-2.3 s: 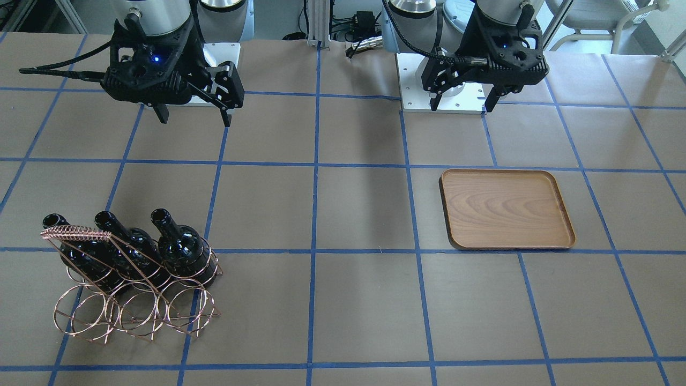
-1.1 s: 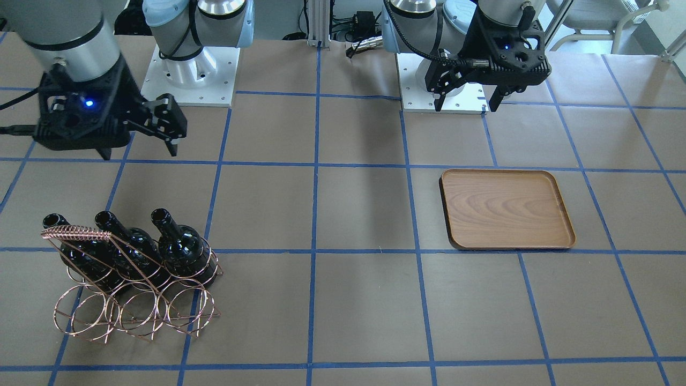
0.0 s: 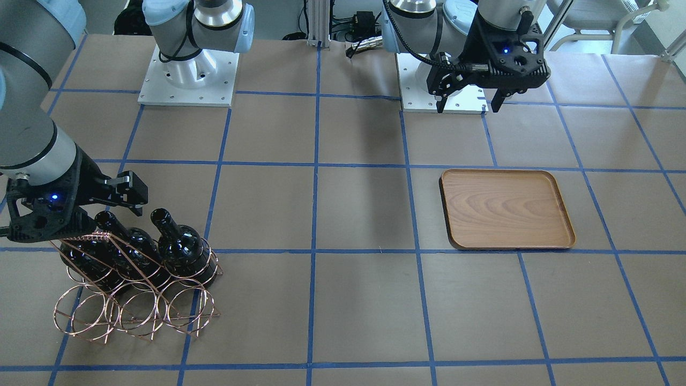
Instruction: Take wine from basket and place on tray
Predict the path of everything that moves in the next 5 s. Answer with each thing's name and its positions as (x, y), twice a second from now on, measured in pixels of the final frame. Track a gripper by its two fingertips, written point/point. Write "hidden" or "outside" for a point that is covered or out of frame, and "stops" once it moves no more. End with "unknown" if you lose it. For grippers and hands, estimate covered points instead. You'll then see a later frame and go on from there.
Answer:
dark wine bottle: (133, 249) (133, 249) (133, 249) (133, 249) (133, 249) (133, 249) (130, 244) (126, 204) (121, 152) (152, 131) (195, 121)
robot's left gripper: (490, 110)/(440, 111) (490, 110)/(440, 111) (491, 110)/(440, 112) (492, 111)/(442, 112) (492, 111)/(442, 112) (493, 111)/(442, 113) (492, 111)/(442, 113) (492, 112)/(442, 113) (493, 112)/(442, 113) (493, 112)/(442, 113) (507, 114)/(456, 115)
robot's right gripper: (137, 207)/(84, 214) (126, 216)/(90, 220) (123, 227)/(92, 231) (126, 231)/(99, 233) (123, 230)/(102, 232) (123, 229)/(105, 231) (121, 226)/(102, 227) (106, 184)/(85, 186) (102, 102)/(80, 103) (120, 56)/(99, 56) (188, 74)/(169, 73)

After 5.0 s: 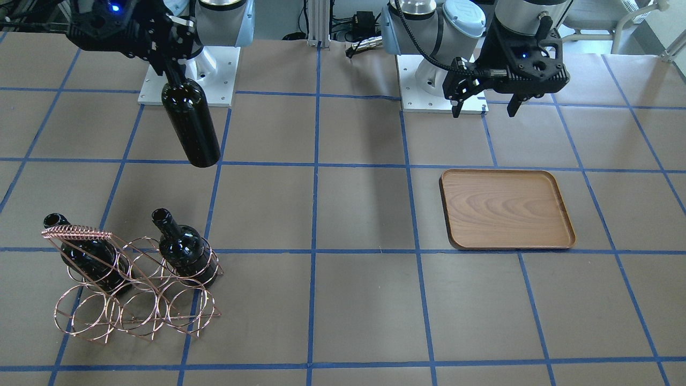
dark wine bottle: (190, 119) (260, 151) (317, 176) (338, 181) (337, 179) stops
robot's left gripper: (506, 114)/(455, 115) (522, 115)/(471, 118) (537, 118)/(486, 119) (540, 118)/(489, 120) (541, 117)/(489, 119) (539, 118)/(488, 119) (539, 118)/(488, 120) (536, 117)/(485, 119) (513, 121)/(463, 121) (445, 113)/(394, 111) (384, 107)/(335, 102)
robot's right gripper: (182, 71)/(164, 70) (269, 117)/(252, 114) (331, 143)/(315, 140) (349, 151)/(334, 148) (344, 139)/(330, 136) (344, 142)/(329, 139) (345, 145)/(329, 141) (356, 145)/(313, 137) (303, 144)/(252, 140) (214, 130)/(153, 130) (196, 117)/(134, 117)

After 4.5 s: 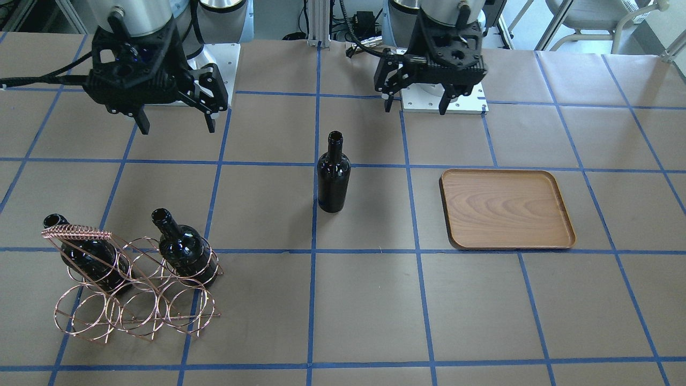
robot's left gripper: (439, 112)/(388, 110) (380, 108)/(331, 102) (355, 134)/(311, 127) (351, 147)/(310, 140) (342, 149)/(320, 145) (331, 148)/(331, 148) (344, 147)/(319, 143) (351, 153)/(307, 144) (351, 154)/(309, 147) (335, 154)/(320, 151) (342, 154)/(327, 151)
robot's right gripper: (210, 128)/(150, 128) (196, 117)/(134, 117) stops

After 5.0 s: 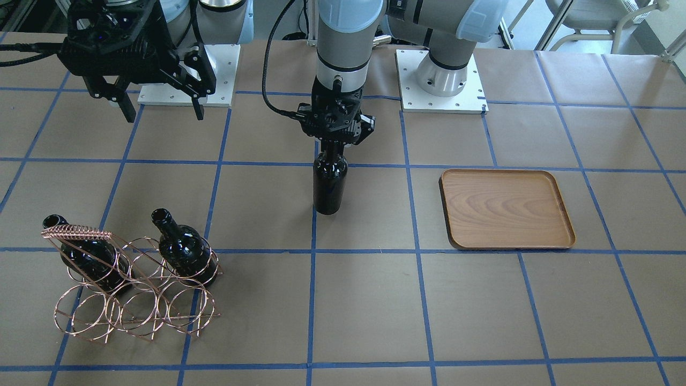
dark wine bottle: (330, 179) (399, 184) (468, 190) (526, 194) stops
robot's left gripper: (340, 153)/(324, 150) (411, 169)/(393, 167) (512, 174)/(493, 173) (557, 170)/(540, 168) (563, 170)/(548, 169) (563, 172)/(548, 171) (567, 169)/(540, 166) (583, 154)/(538, 152) (577, 132)/(528, 136) (518, 123)/(467, 123) (499, 108)/(448, 107)
robot's right gripper: (198, 117)/(135, 118) (198, 116)/(135, 117) (200, 115)/(137, 117) (203, 114)/(140, 118) (201, 109)/(138, 112) (200, 106)/(138, 109) (201, 102)/(138, 105) (202, 99)/(139, 103) (202, 97)/(139, 101) (201, 95)/(138, 99) (202, 90)/(141, 93)

